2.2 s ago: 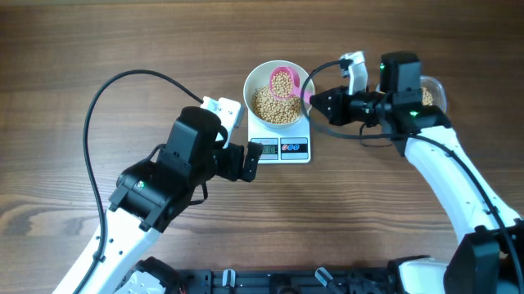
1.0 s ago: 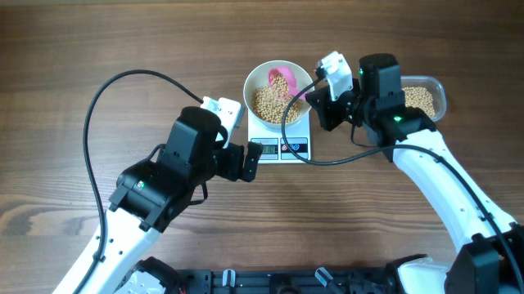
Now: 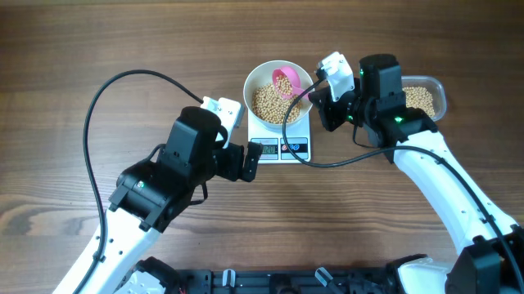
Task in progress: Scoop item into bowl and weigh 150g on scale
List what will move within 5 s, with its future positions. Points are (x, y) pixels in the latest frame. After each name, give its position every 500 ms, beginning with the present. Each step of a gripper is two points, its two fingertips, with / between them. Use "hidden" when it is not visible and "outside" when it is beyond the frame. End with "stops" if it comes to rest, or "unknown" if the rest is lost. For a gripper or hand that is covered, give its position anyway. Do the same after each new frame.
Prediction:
pink plastic scoop: (290, 83) (290, 83) (286, 85) (286, 86) (287, 87) (287, 87) (286, 87) (285, 87) (294, 75) (338, 67) (414, 87)
robot's right gripper: (312, 96)/(312, 96) (312, 96)/(312, 96) (308, 97)/(308, 97) (309, 100)/(309, 100) (309, 100)/(309, 100) (309, 100)/(309, 100) (309, 100)/(309, 100) (310, 99)/(310, 99) (305, 99)/(306, 98) (387, 86)/(387, 86) (435, 103)/(436, 103)

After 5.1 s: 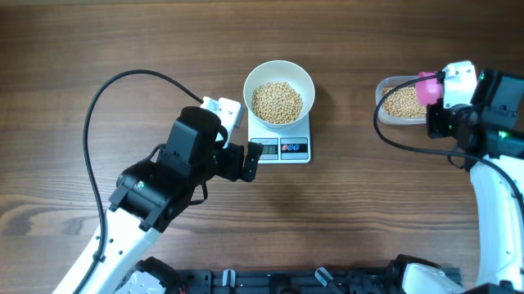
pink plastic scoop: (429, 91) (419, 97) (408, 103) (409, 101) (413, 105) (411, 106) (407, 104) (423, 97) (410, 86) (340, 81) (290, 82)
robot's right gripper: (439, 106)/(439, 106) (439, 114)/(439, 114) (410, 122)/(410, 122) (409, 122)/(409, 122) (420, 122)/(420, 122) (417, 123)/(418, 123) (415, 117)/(416, 117) (438, 115)/(439, 115) (441, 107)/(441, 107) (356, 102)/(356, 103) (316, 95)/(316, 95)

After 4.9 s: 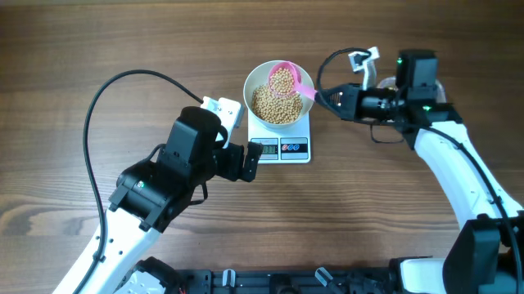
pink plastic scoop: (290, 82) (288, 81) (287, 79) (286, 79) (287, 81) (286, 85) (279, 95) (313, 86) (358, 72) (403, 59) hidden
robot's right gripper: (318, 97)/(318, 97) (311, 91)/(311, 91) (305, 94)/(305, 93) (307, 89)/(307, 89) (303, 100)/(303, 100) (305, 100)/(305, 100) (296, 113)/(296, 113) (310, 99)/(310, 99) (364, 73)/(364, 73) (425, 80)/(425, 80) (445, 112)/(446, 112)

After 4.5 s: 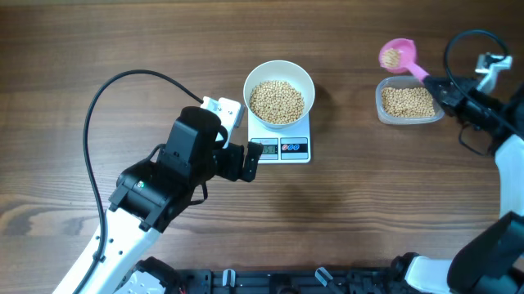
pink plastic scoop: (403, 59) hidden hidden (386, 58) (305, 58) (286, 74) (285, 78) (284, 80) (283, 81) (286, 85) (288, 86)
robot's right gripper: (425, 80)/(425, 80) (445, 112)/(446, 112) (434, 103)/(434, 103) (402, 86)/(402, 86) (329, 67)/(329, 66) (301, 89)/(301, 89) (304, 95)/(304, 95) (292, 106)/(293, 106) (298, 95)/(298, 95) (309, 96)/(309, 96) (310, 98)/(310, 98)

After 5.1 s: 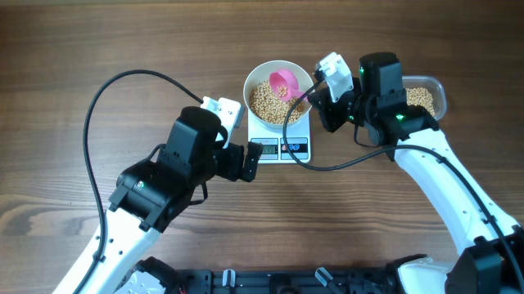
pink plastic scoop: (288, 86) (277, 84) (347, 37) (417, 55) (427, 79) (379, 74) (320, 62) (281, 67) (301, 64) (394, 50) (418, 96)
robot's right gripper: (311, 98)/(311, 98) (302, 99)/(302, 99) (358, 52)/(358, 52) (442, 82)/(442, 82) (441, 98)/(441, 98) (441, 99)/(441, 99) (374, 41)/(374, 40) (305, 88)/(305, 88) (302, 74)/(302, 74) (423, 88)/(423, 88) (428, 107)/(428, 107)

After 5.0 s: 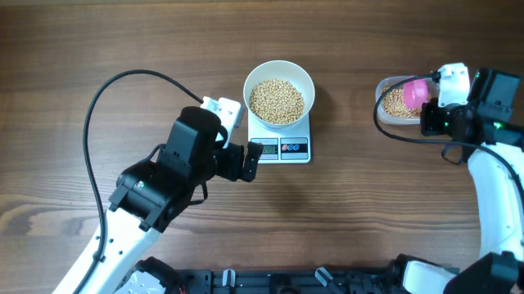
pink plastic scoop: (418, 96) (404, 99) (408, 96) (408, 91) (396, 67) (370, 50) (298, 60) (288, 64) (276, 67) (310, 40) (401, 35)
robot's right gripper: (428, 107)/(428, 107) (404, 113)/(405, 113) (419, 108)/(419, 108) (416, 107)/(416, 107) (432, 106)/(432, 106) (387, 70)/(387, 70) (316, 79)/(316, 79) (317, 80)/(317, 80) (299, 89)/(299, 88) (339, 46)/(339, 46) (411, 59)/(411, 59)

